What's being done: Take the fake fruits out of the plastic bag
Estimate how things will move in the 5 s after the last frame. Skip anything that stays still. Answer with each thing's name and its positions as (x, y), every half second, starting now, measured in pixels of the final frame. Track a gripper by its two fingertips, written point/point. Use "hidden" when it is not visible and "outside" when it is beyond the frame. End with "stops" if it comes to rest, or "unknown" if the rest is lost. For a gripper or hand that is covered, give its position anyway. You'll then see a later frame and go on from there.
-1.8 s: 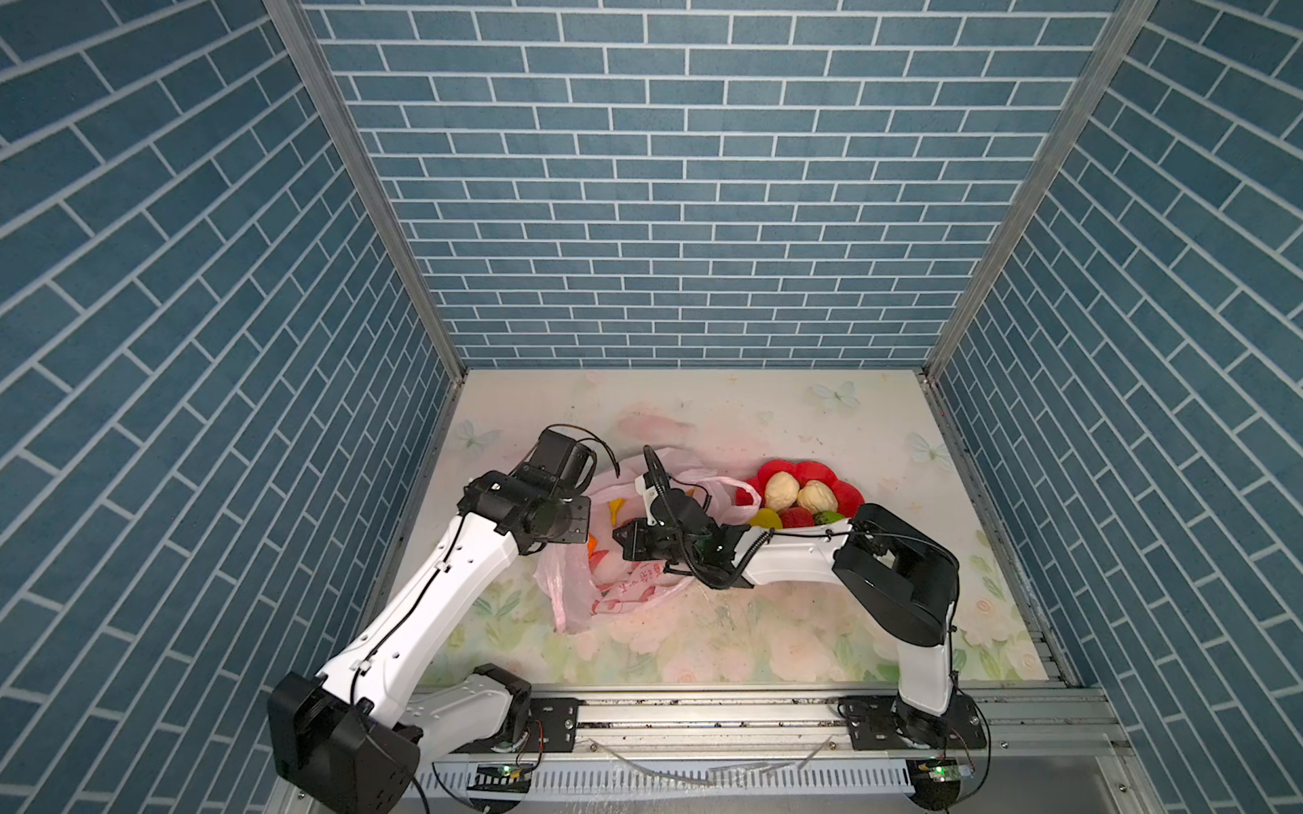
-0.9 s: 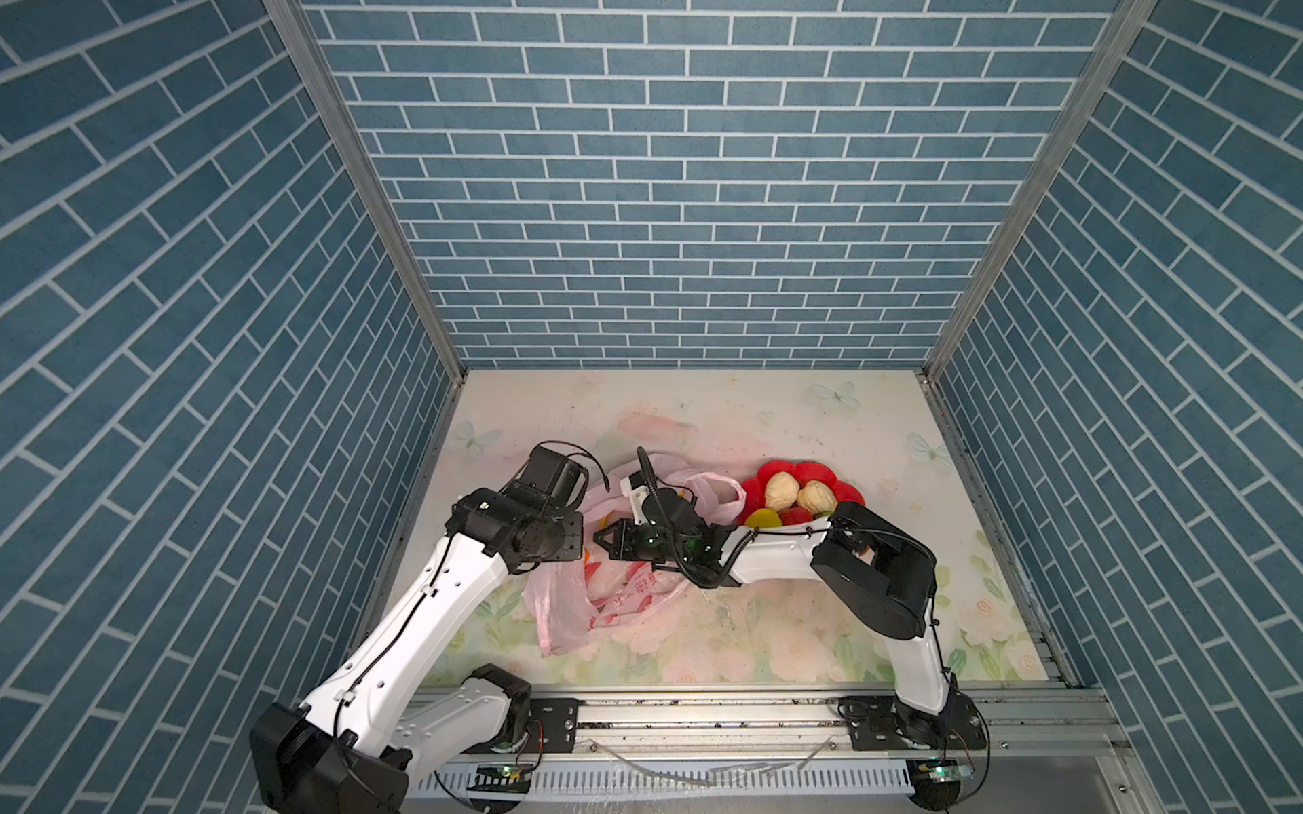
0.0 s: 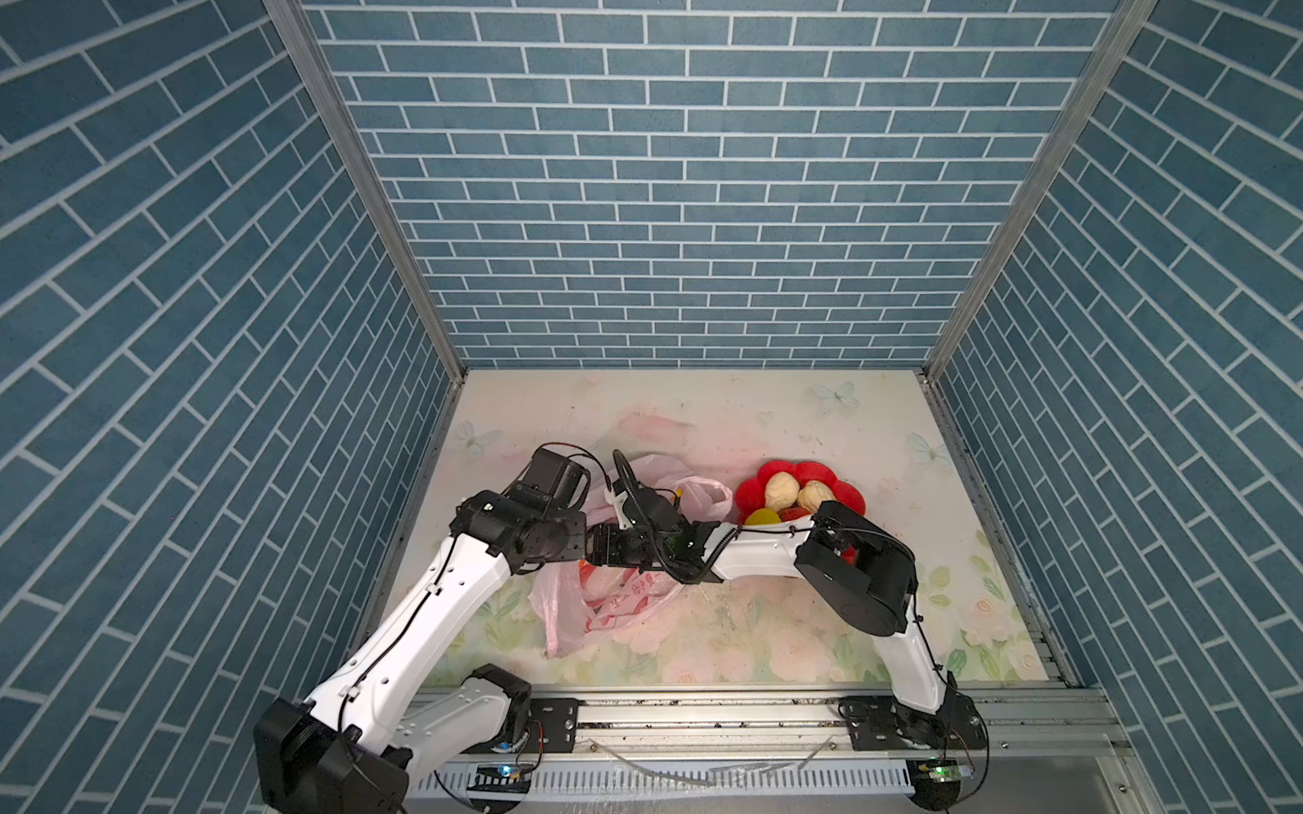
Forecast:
robot's left gripper: (558, 542)/(574, 541) (567, 538)/(580, 537) (575, 537)/(583, 536) (579, 525)/(587, 524) (582, 520)/(589, 519) (583, 520)/(590, 519) (587, 518)/(594, 517) (579, 522)/(586, 522) (561, 537)/(568, 537) (554, 529)/(561, 529) (551, 520)/(559, 520)
robot's right gripper: (571, 550)/(592, 552) (565, 555)/(588, 558) (560, 550)/(579, 557) (557, 548)/(575, 556) (553, 548)/(571, 557) (551, 548)/(568, 557) (546, 544)/(560, 553) (550, 543)/(561, 550) (562, 541)/(571, 548) (570, 541)/(581, 548) (572, 538)/(583, 543)

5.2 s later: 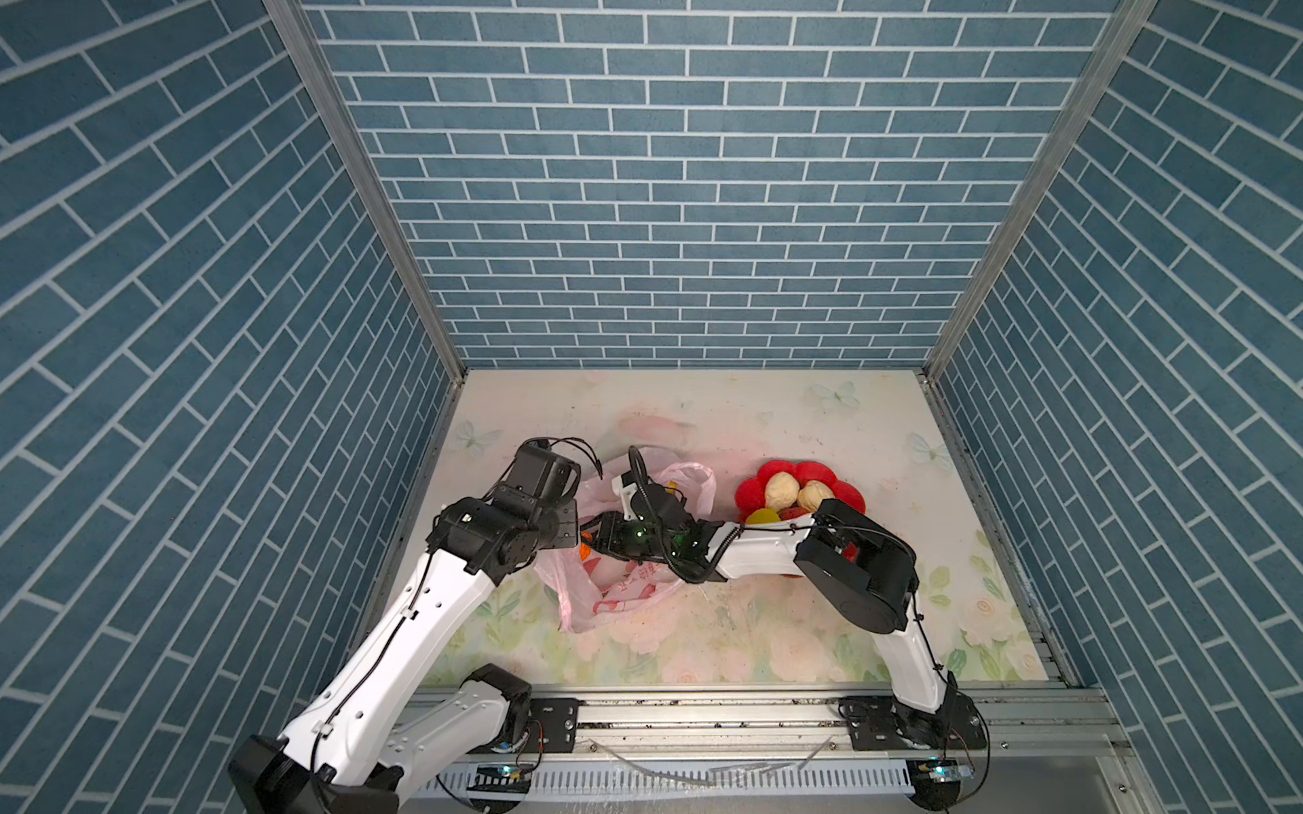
fake orange: (588, 549) (598, 545) (614, 546) (637, 545) (686, 521) (781, 478) (824, 450) (812, 440) (808, 454) (806, 462) (810, 470)
robot's right gripper: (573, 535)/(585, 540) (588, 532)/(601, 535) (610, 538)/(625, 538) (634, 543)/(651, 542) (689, 509)/(706, 509) (791, 473)/(809, 476) (822, 440)/(840, 445) (810, 430)/(826, 433) (804, 446)/(820, 448) (805, 452)/(821, 455) (808, 461)/(823, 464)

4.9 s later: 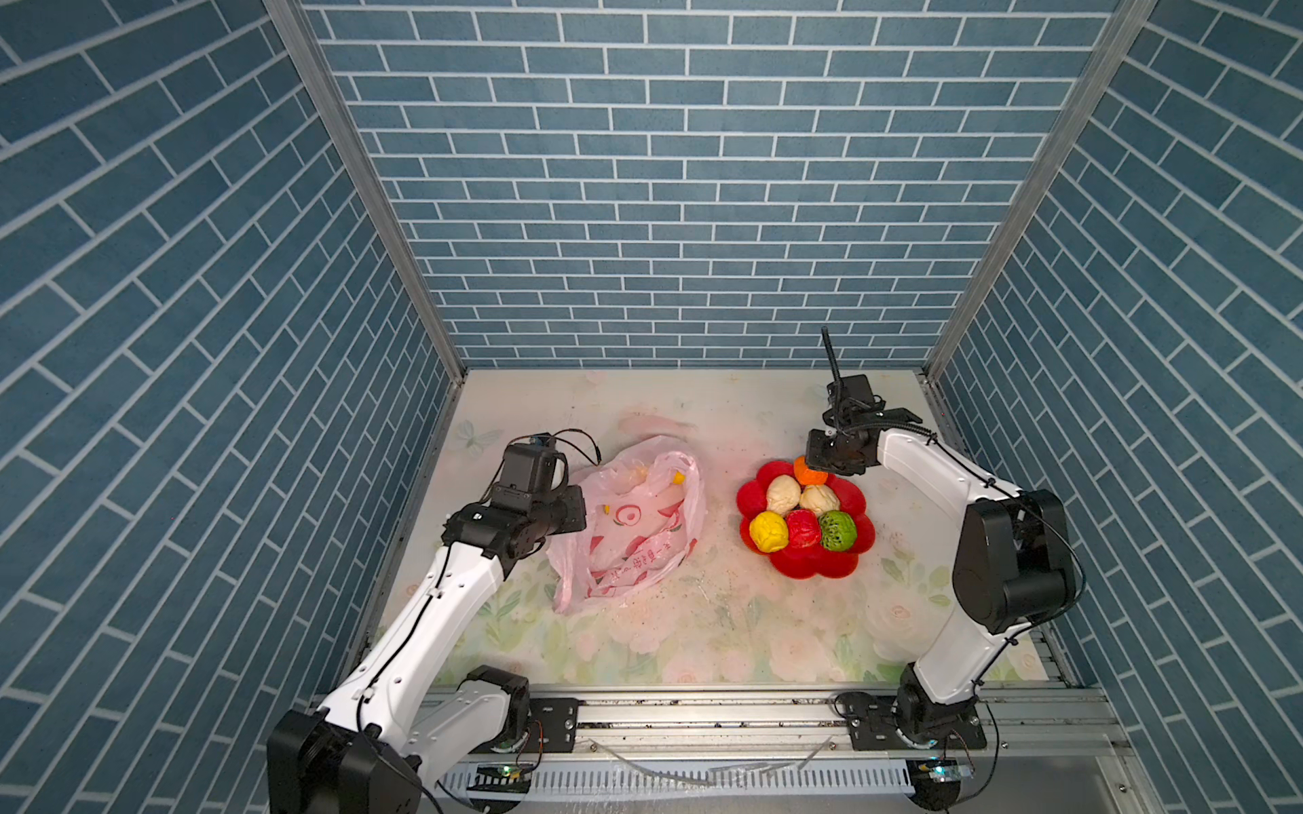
robot's right gripper: (808, 460)/(824, 463) (806, 460)/(822, 464) (802, 460)/(823, 464) (799, 458)/(826, 463) (807, 448)/(832, 451) (728, 495)/(742, 492) (657, 531)/(665, 528) (617, 533)/(626, 528) (600, 529)/(615, 523) stops

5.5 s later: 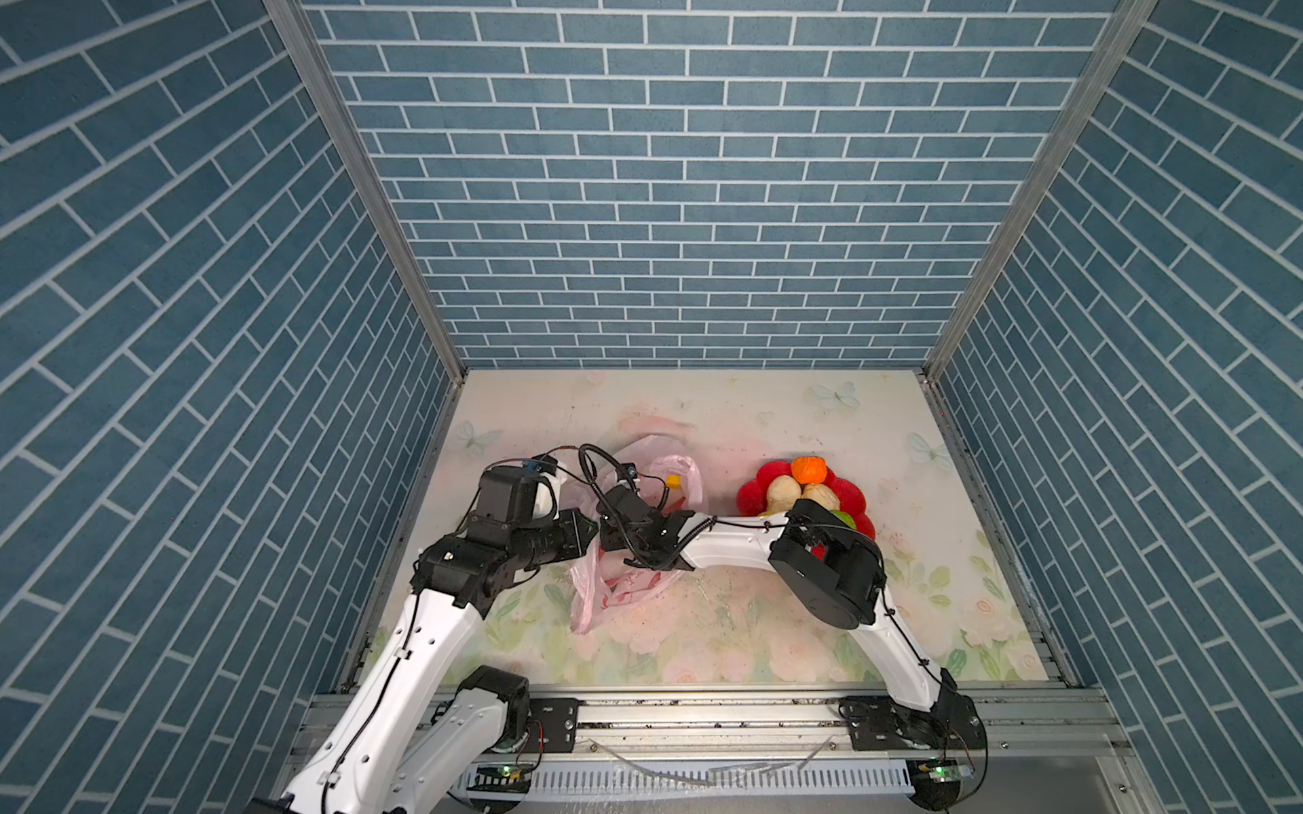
pink plastic bag: (629, 529) (628, 526) (627, 524) (628, 521) (629, 519) (631, 517) (637, 514) (640, 511) stops
robot's left gripper: (591, 529)/(598, 527) (596, 530)/(603, 528) (602, 526)/(608, 525) (605, 523)/(611, 521) (599, 527)/(605, 526) (580, 536)/(602, 533) (559, 528)/(597, 525) (564, 540)/(597, 538) (585, 538)/(594, 537) (582, 541)/(590, 540) (581, 528)/(588, 527)

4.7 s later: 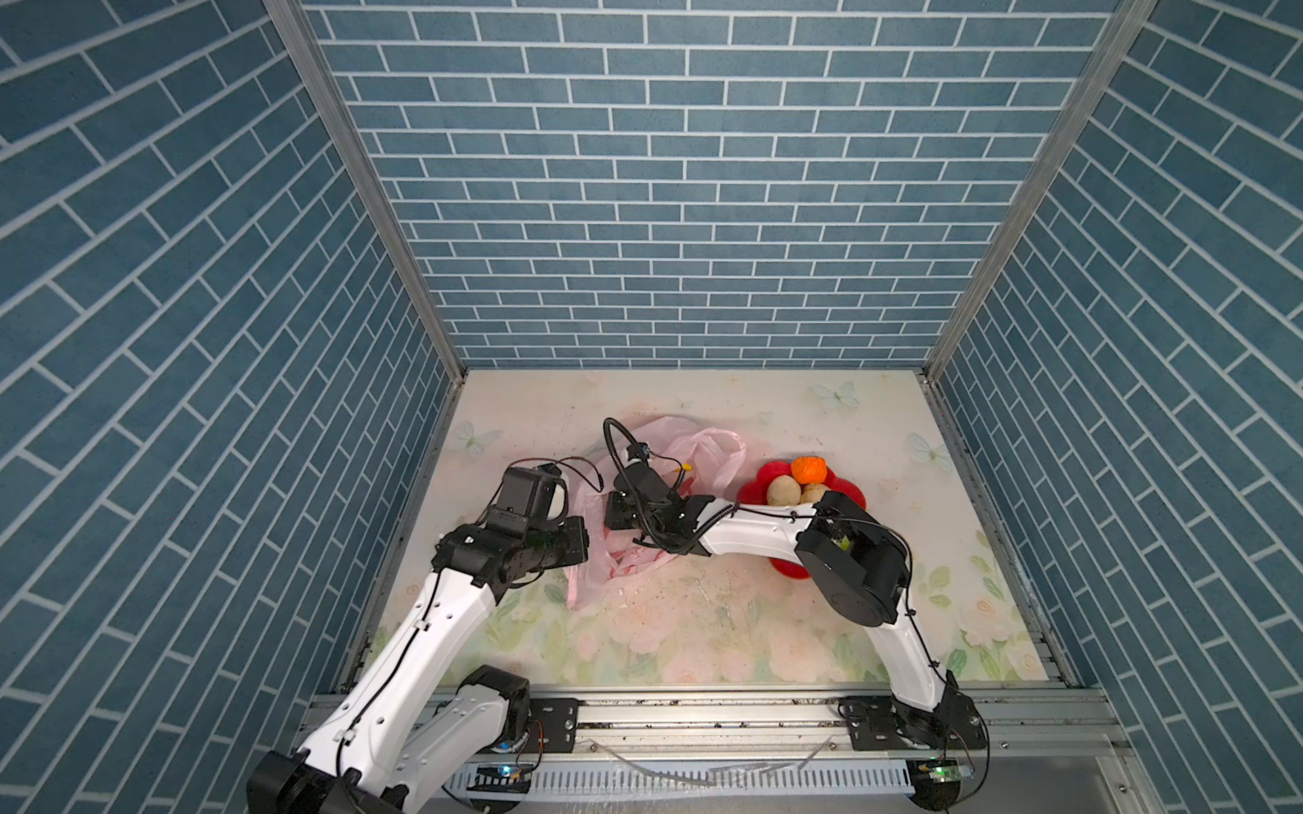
yellow fake banana: (649, 486) (643, 488) (643, 490) (640, 490) (636, 490) (645, 486) (703, 464) (761, 442) (794, 450) (811, 477) (822, 499)
robot's left gripper: (582, 541)/(589, 540) (581, 525)/(588, 524) (584, 525)/(591, 523) (578, 518)/(585, 516) stops
robot's right gripper: (609, 500)/(610, 500) (614, 520)/(615, 520) (615, 531)/(616, 531) (606, 541)/(607, 540) (610, 543)/(611, 543) (613, 532)/(614, 531) (645, 514)/(646, 513) (709, 467)/(710, 467) (774, 512)/(775, 512) stops

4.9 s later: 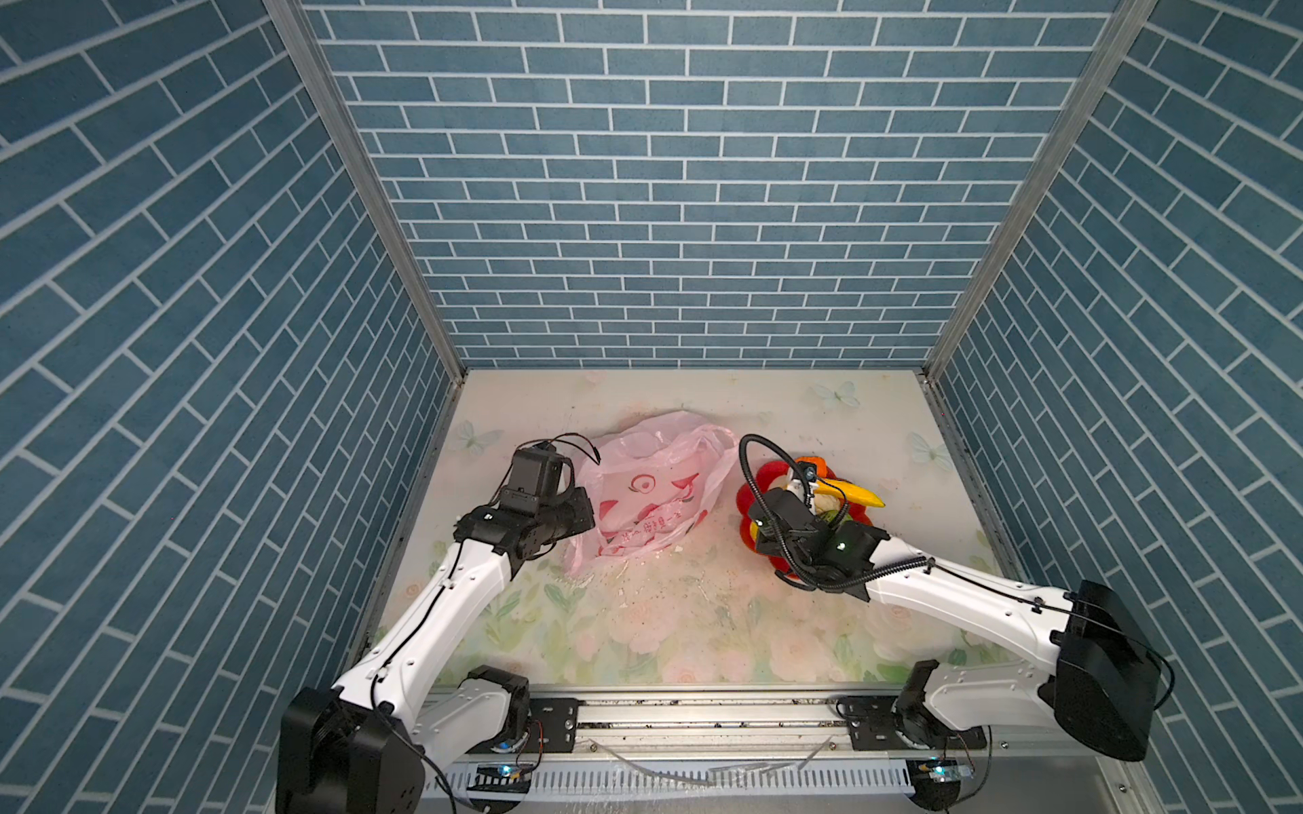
pink plastic bag: (647, 490) (647, 490) (647, 490) (647, 490) (647, 490) (647, 490) (647, 490) (647, 488) (656, 466) (672, 433) (676, 423)
yellow fake banana: (825, 499) (814, 502) (810, 505) (806, 509) stops
robot's left gripper: (582, 511)/(590, 508) (584, 510)/(591, 508) (584, 511)/(591, 509) (583, 512)/(591, 510) (582, 514)/(590, 512) (581, 515)/(588, 513) (579, 514)/(586, 512) (576, 510)/(583, 508) (587, 480)/(594, 478) (609, 420)/(616, 417) (593, 415)/(620, 402)
robot's right gripper: (776, 520)/(777, 520) (767, 518)/(768, 518) (762, 519)/(763, 519) (762, 522)/(763, 522) (759, 521)/(765, 522) (756, 521)/(767, 524) (754, 521)/(768, 525) (756, 512)/(773, 516) (773, 507)/(793, 511) (790, 503)/(813, 507) (786, 488)/(822, 493)

